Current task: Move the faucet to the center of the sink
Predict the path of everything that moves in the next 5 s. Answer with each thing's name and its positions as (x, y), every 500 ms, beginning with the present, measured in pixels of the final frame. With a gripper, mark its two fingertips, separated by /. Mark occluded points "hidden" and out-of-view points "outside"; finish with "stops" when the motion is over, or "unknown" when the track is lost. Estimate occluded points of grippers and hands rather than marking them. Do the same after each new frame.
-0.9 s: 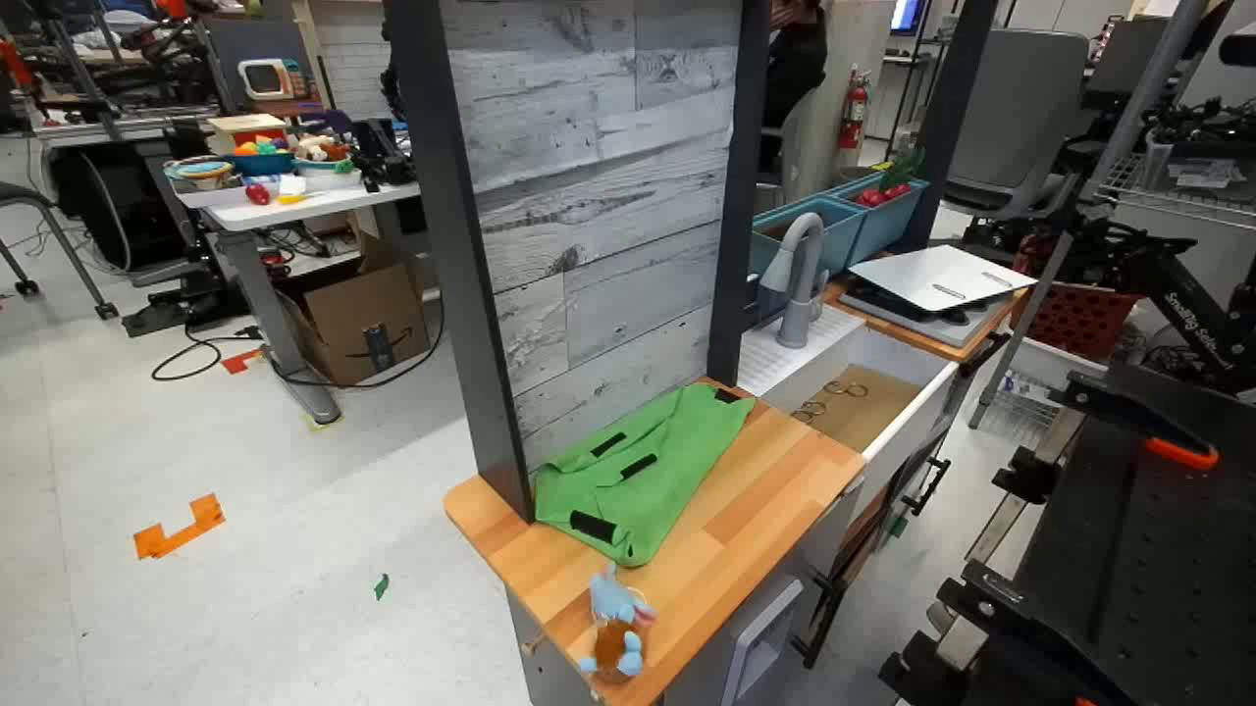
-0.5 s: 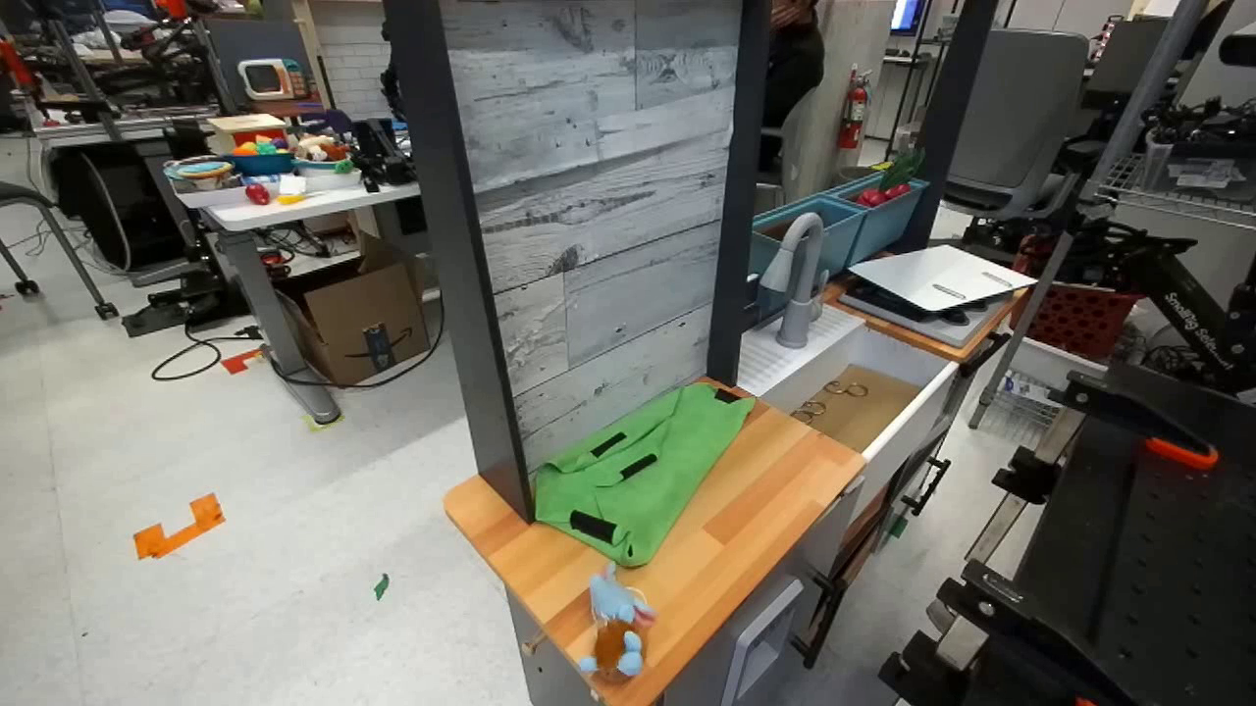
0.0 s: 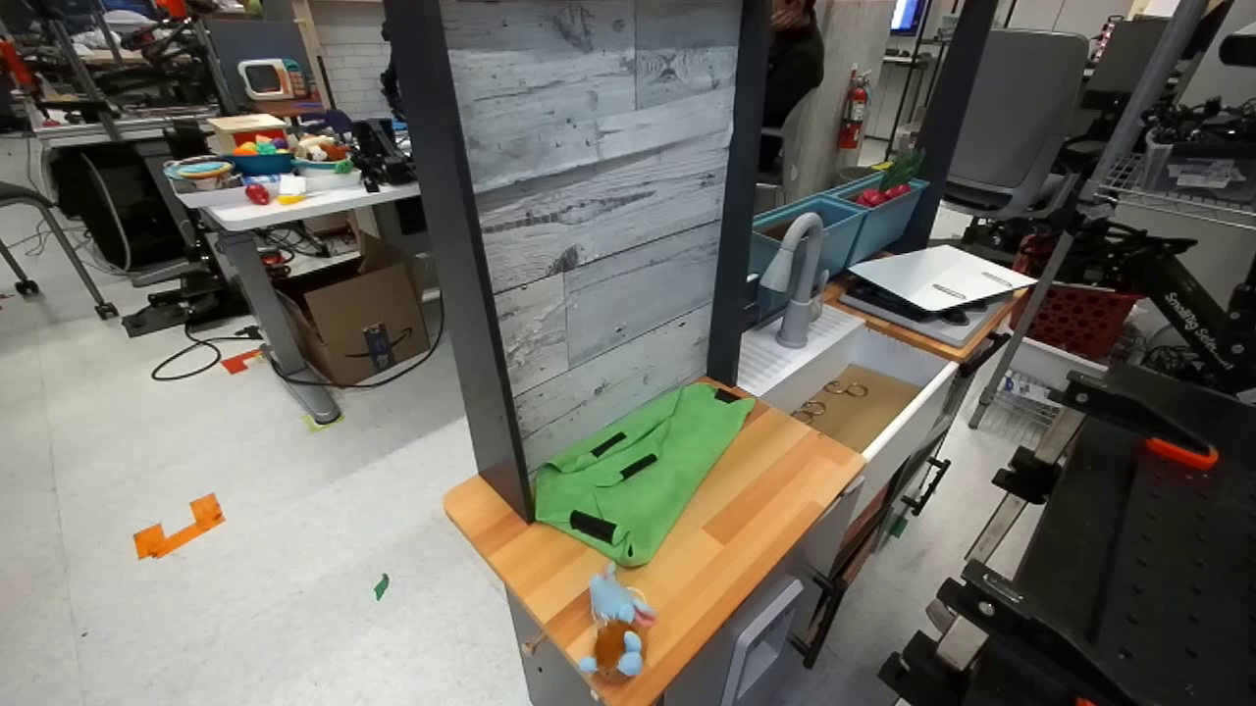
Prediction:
gripper: outside outside (1050, 117)/(1026, 101) (997, 170)/(944, 166) (954, 196)/(886, 193) (922, 225)/(853, 219) (887, 235)/(819, 223) (858, 237)/(794, 220) (828, 236)/(767, 215) (822, 246)/(763, 225) (802, 261)/(773, 252)

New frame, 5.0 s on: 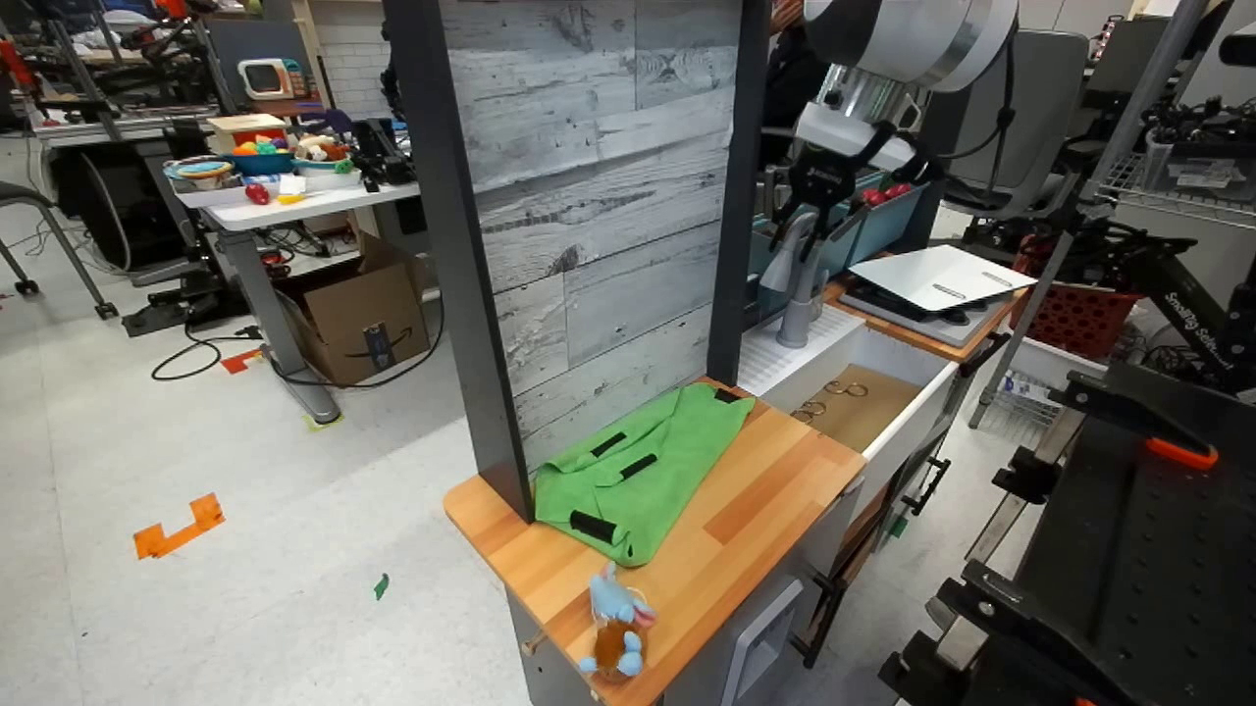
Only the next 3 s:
gray toy faucet: (797, 277) (799, 277) (805, 280) (823, 278) stops
gripper: (802, 261)/(773, 252) (800, 261)/(783, 256) (822, 267)/(804, 265) (878, 260)/(861, 263) (886, 254)/(870, 261) (896, 246)/(872, 259) (919, 238)/(878, 272)

